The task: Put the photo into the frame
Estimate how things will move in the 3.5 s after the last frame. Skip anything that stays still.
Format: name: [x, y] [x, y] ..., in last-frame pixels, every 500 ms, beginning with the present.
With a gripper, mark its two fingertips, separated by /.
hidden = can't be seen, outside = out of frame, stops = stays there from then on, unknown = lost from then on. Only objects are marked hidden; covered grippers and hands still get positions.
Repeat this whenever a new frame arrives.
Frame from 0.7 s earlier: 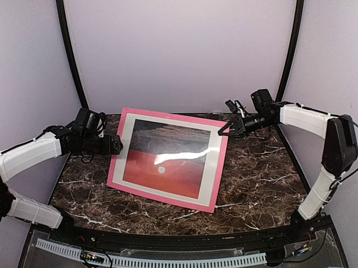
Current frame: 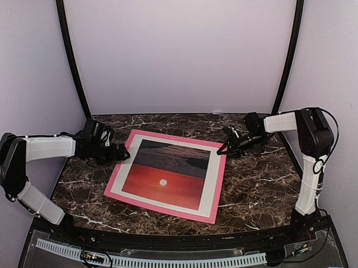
pink picture frame with sunset photo: [169, 172] [169, 173] [173, 176] [178, 178] stops
robot's left gripper: [112, 159]/[129, 155] [116, 167]/[131, 163] [119, 174]/[132, 171] [119, 170]/[133, 168] [92, 132]/[112, 131] [79, 125]/[101, 125] [72, 129]/[93, 128] [73, 129]/[94, 128]
robot's right gripper: [218, 153]/[220, 156] [219, 153]/[223, 157] [223, 146]/[229, 149] [234, 132]/[249, 135] [250, 123]/[268, 124] [261, 125]/[280, 125] [269, 124]/[288, 125] [268, 123]/[287, 124]

